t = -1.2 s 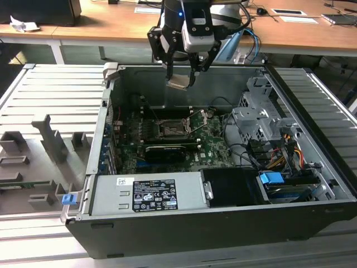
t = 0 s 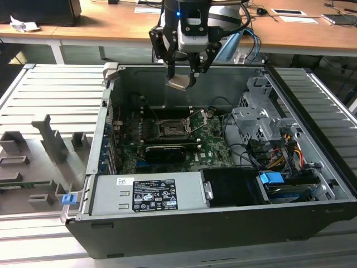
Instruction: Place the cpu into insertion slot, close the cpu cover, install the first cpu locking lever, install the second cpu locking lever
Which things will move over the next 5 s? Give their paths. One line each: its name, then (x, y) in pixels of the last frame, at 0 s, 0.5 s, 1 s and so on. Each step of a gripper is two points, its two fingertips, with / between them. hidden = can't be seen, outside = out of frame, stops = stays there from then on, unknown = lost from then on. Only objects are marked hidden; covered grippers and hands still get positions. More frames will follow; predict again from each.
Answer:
gripper: (190, 87)/(172, 81) (191, 88)/(172, 82) (190, 90)/(172, 83) (190, 91)/(172, 84) (190, 92)/(172, 85) (190, 92)/(172, 86) stops

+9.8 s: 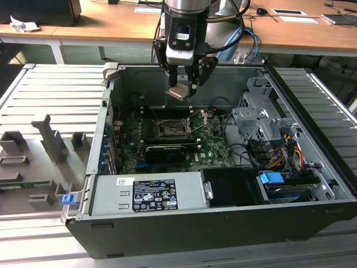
gripper: (190, 98)/(174, 90) (190, 98)/(174, 90) (190, 99)/(174, 90) (190, 99)/(175, 90) (190, 99)/(175, 90) (190, 100)/(176, 91) (189, 101)/(176, 91) (189, 101)/(177, 91) (189, 103)/(178, 92) (188, 105)/(179, 93) (188, 106)/(179, 95)

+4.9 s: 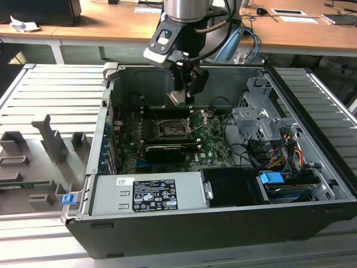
silver CPU chip: (179, 97) (179, 98) (178, 100) (178, 103) (178, 107) (178, 110) (178, 114) (177, 117) (176, 120) (176, 122) (175, 124)
gripper: (188, 106)/(179, 94) (187, 108)/(179, 96) (186, 110)/(179, 98) (185, 114)/(180, 101) (184, 117)/(180, 105) (184, 120)/(181, 108) (183, 124)/(180, 111) (181, 128)/(179, 115) (181, 131)/(178, 118) (180, 131)/(178, 118) (177, 131)/(175, 119)

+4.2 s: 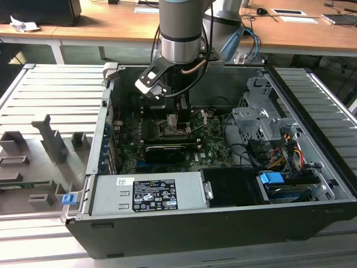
silver CPU chip: (176, 121) (175, 123) (174, 124) (173, 126) stops
gripper: (181, 131)/(178, 119) (179, 130)/(177, 118) (177, 131)/(175, 120) (176, 134)/(174, 122) (176, 135)/(174, 123) stops

